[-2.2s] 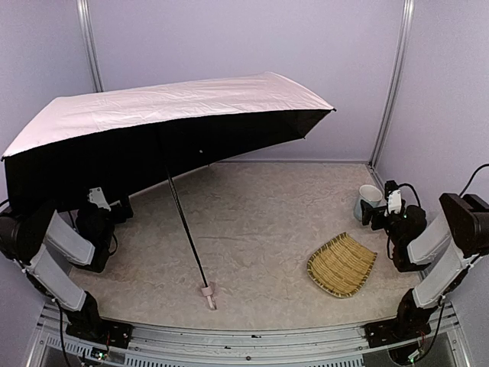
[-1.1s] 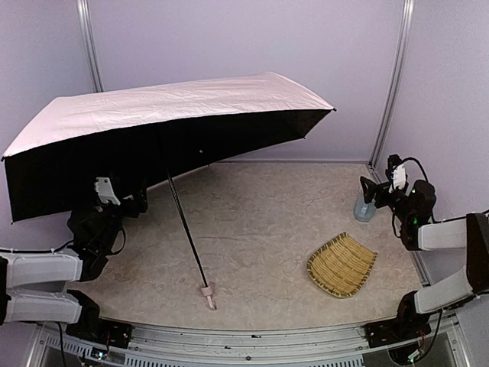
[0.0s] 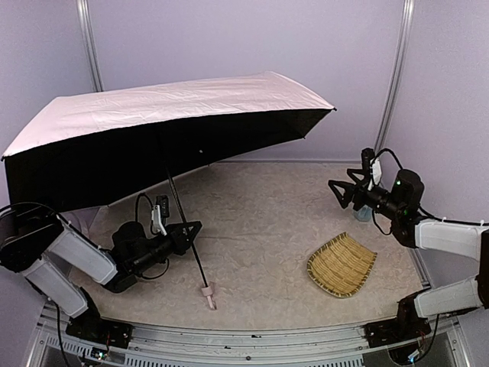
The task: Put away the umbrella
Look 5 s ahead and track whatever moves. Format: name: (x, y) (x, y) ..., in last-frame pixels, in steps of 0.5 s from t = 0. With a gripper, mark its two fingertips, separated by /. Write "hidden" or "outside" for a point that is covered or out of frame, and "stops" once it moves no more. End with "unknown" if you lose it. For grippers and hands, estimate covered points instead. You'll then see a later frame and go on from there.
pink umbrella with black lining: (159, 142) (185, 127) (215, 111) (233, 117) (236, 118) (233, 121) (230, 130) (235, 130) (246, 122) (250, 140) (253, 132)
robot's left gripper: (198, 223)/(200, 223) (221, 211)/(223, 211) (240, 205)/(241, 206) (248, 218)/(249, 219) (250, 220)/(252, 221) (250, 219)/(252, 219) (245, 215)/(246, 216) (237, 216)/(238, 216) (244, 209)/(246, 209) (231, 219)/(247, 226) (252, 225)/(253, 225)
robot's right gripper: (329, 182)/(347, 171) (308, 186)/(323, 172) (270, 143)/(274, 137) (242, 108)/(243, 114) (239, 109)/(239, 115) (237, 112)/(237, 114) (233, 116)/(233, 117) (236, 125)/(242, 126) (235, 129)/(236, 129) (239, 126)/(241, 126) (237, 118)/(239, 119)

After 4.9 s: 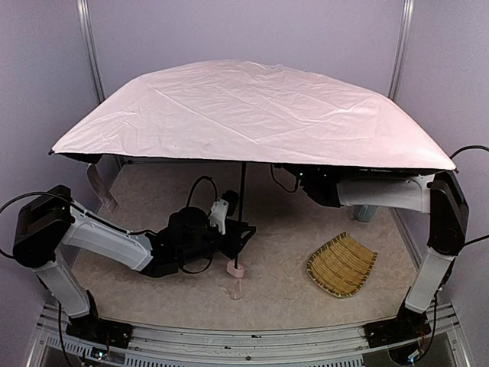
pink umbrella with black lining: (251, 132) (257, 131) (261, 128) (264, 124) (264, 127) (267, 122) (266, 119) (263, 115) (264, 118) (262, 125) (255, 149)
robot's left gripper: (248, 225)/(254, 228) (257, 225)/(258, 225) (257, 223)/(258, 224) (256, 225)/(257, 226) (255, 224)/(257, 225) (254, 225)/(255, 226) (251, 221)/(253, 221) (248, 219)/(249, 219) stops
robot's right gripper: (236, 123)/(237, 123) (247, 103)/(254, 103) (247, 91)/(256, 91) (249, 95)/(260, 94) (247, 96)/(259, 96) (250, 99)/(268, 99) (256, 104)/(273, 105) (262, 108)/(275, 109) (266, 105)/(273, 106) (266, 105)/(269, 106) (251, 103)/(255, 103)

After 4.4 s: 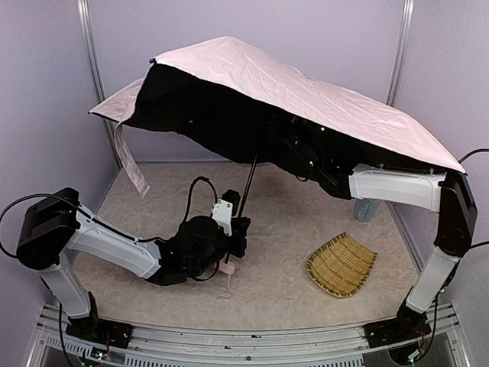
pink umbrella with black lining: (264, 119) (257, 143) (250, 167) (244, 182) (245, 169) (255, 149) (261, 127) (261, 122) (261, 117) (256, 109) (248, 109)
robot's left gripper: (247, 219)/(249, 220) (247, 219)/(249, 220) (236, 228)/(238, 229) (234, 222)/(235, 223) (237, 219)/(238, 220) (243, 219)/(244, 219) (242, 216)/(244, 217) (241, 210)/(243, 211) (241, 209)/(243, 210) (231, 203)/(233, 204) (231, 198)/(233, 199)
robot's right gripper: (265, 105)/(272, 106) (258, 102)/(262, 103) (236, 116)/(240, 114) (235, 113)/(239, 110) (236, 109)/(241, 106) (236, 111)/(242, 108) (246, 111)/(252, 109) (243, 112)/(249, 109) (237, 113)/(243, 110) (232, 111)/(239, 108) (229, 110)/(236, 108)

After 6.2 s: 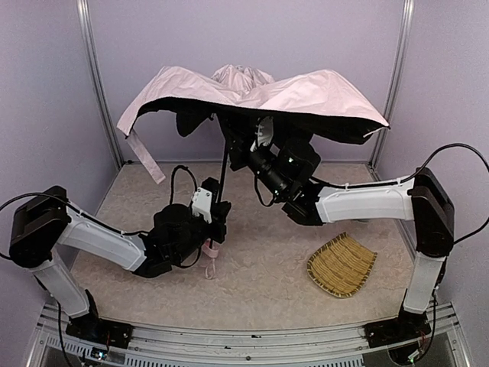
pink umbrella with black lining: (249, 116) (256, 130) (263, 145) (276, 150) (292, 148) (309, 146) (315, 148) (313, 153) (304, 165) (280, 179) (256, 183)
robot's left gripper: (228, 201)/(230, 202) (215, 183)/(217, 183) (230, 191)/(243, 201) (240, 236)/(251, 261) (221, 251)/(225, 282) (215, 230)/(224, 254) (249, 243)/(254, 268) (239, 239)/(244, 266) (192, 178)/(203, 221) (206, 152)/(227, 174) (222, 142)/(234, 156)
robot's right gripper: (220, 138)/(226, 136) (201, 180)/(206, 176) (218, 167)/(222, 164) (282, 131)/(285, 129) (310, 106)/(313, 104) (304, 115)/(304, 111) (294, 112)/(294, 108) (294, 115)/(294, 111) (275, 150)/(276, 145) (245, 170)/(245, 164) (222, 188)/(222, 182)

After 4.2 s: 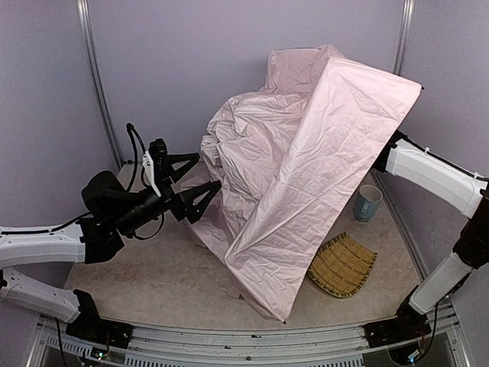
pink umbrella with black lining: (297, 174) (265, 183) (249, 183) (235, 194) (221, 204) (213, 216) (222, 231) (216, 228) (208, 224) stops
robot's left gripper: (199, 155)/(219, 183) (214, 143)/(231, 161) (225, 144)/(234, 155) (178, 137)/(188, 145) (164, 149)/(174, 160) (222, 185)/(227, 208) (250, 194)/(255, 216) (205, 175)/(214, 190) (175, 161)/(184, 175) (243, 190)/(246, 213) (231, 191)/(234, 213)
robot's right gripper: (263, 156)/(264, 151) (234, 178)/(234, 172) (223, 189)/(223, 179) (254, 216)/(260, 186) (306, 170)/(319, 136) (261, 211)/(252, 161) (232, 229)/(221, 186) (258, 193)/(257, 144) (270, 221)/(274, 179) (227, 218)/(223, 172) (237, 235)/(226, 189)

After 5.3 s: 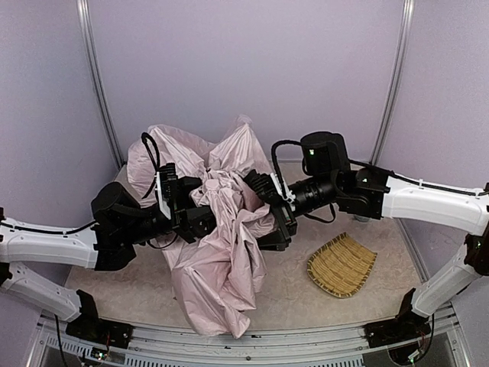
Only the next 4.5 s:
pink umbrella with black lining: (209, 222) (222, 212) (224, 216) (219, 218) (233, 224) (241, 211) (244, 212) (236, 207) (239, 207) (250, 216)
robot's left gripper: (227, 182)/(233, 202) (248, 172)/(255, 192) (254, 189)/(260, 210) (227, 176)/(242, 205) (205, 166)/(224, 204) (155, 173)/(179, 194) (218, 179)/(224, 186) (249, 180)/(252, 186) (251, 187)/(256, 196) (219, 193)/(236, 221)
robot's right gripper: (240, 249)/(224, 201) (230, 225)/(227, 193) (239, 235)/(235, 211) (247, 213)/(247, 210) (258, 205)/(258, 202) (266, 198)/(266, 196) (258, 200)/(258, 197) (245, 219)/(243, 189) (246, 211)/(248, 198) (260, 210)/(261, 205)

